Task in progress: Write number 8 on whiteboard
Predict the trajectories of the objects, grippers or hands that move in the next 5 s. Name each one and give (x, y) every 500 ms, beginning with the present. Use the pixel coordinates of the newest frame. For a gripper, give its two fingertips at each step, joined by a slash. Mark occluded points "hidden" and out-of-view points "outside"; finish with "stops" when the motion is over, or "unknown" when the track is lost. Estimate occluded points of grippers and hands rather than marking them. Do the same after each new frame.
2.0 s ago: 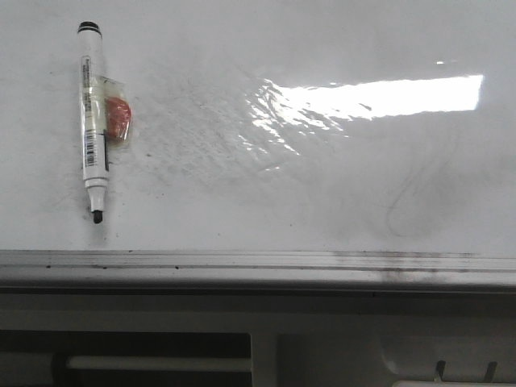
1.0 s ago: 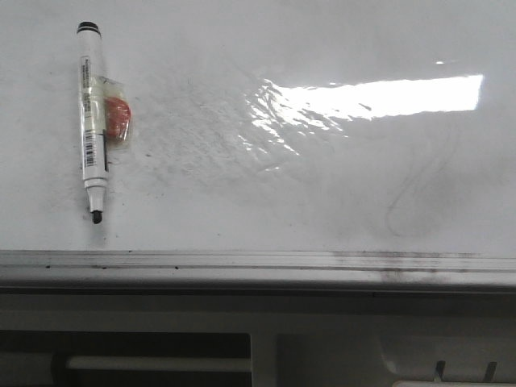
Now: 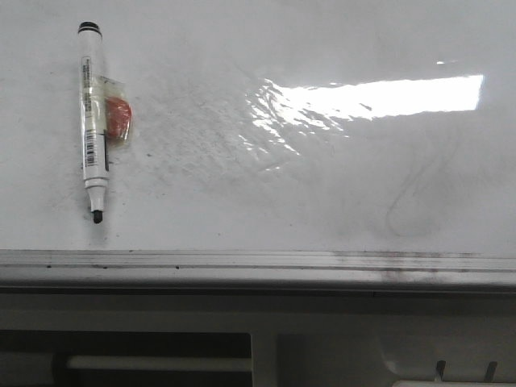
white marker with taped red magnet: (95, 120) (95, 120) (95, 120) (95, 120) (95, 120) (95, 120) (95, 120) (101, 117) (166, 101) (179, 98) (180, 98)
left gripper: outside outside outside outside outside (71, 139)/(24, 168) (104, 166)/(65, 189) (115, 180)/(88, 188) (139, 216)/(121, 171) (145, 221)/(129, 166) (145, 218)/(129, 164)
right gripper: outside outside outside outside outside outside outside outside (480, 55)/(442, 26) (217, 74)/(253, 60) (143, 106)/(184, 94)

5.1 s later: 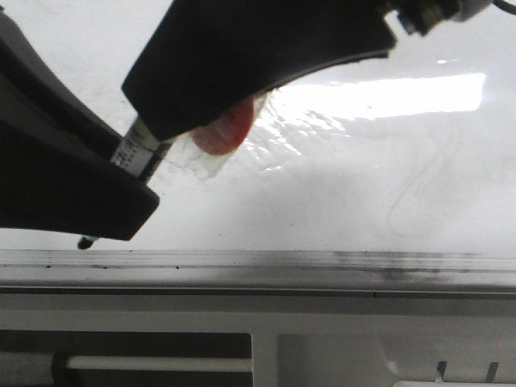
white marker with taped red magnet: (181, 98) hidden hidden (342, 6) (363, 10) (415, 25) (468, 39) (416, 45) (403, 5) (307, 6) (211, 8)
left gripper: (145, 218)/(129, 164) outside outside outside outside outside outside outside outside outside (198, 91)/(168, 56)
right gripper: (141, 113)/(179, 101) outside outside outside outside outside (456, 39)/(471, 39) (397, 51)/(413, 50) (405, 2)/(421, 0) (312, 3)/(331, 0) (219, 4)/(242, 0)

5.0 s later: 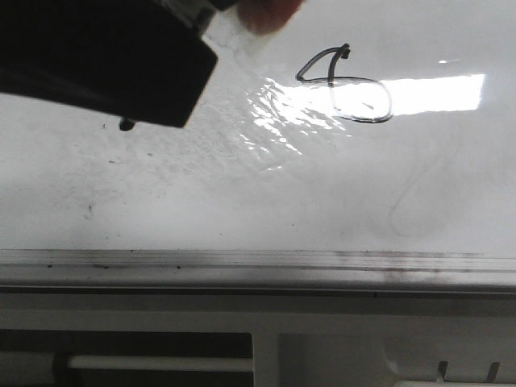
white marker with taped red magnet: (211, 8) (211, 23) (211, 39) (176, 45) (169, 72) (161, 65) (170, 103) (170, 103) (164, 103) (164, 103) (170, 103)
left gripper: (198, 91)/(168, 56) (210, 123)/(178, 89) (223, 155)/(187, 122) (203, 128)/(175, 132) (196, 144)/(170, 156) (188, 138)/(164, 150) (198, 132)/(158, 147) (186, 65)/(98, 91) outside outside outside

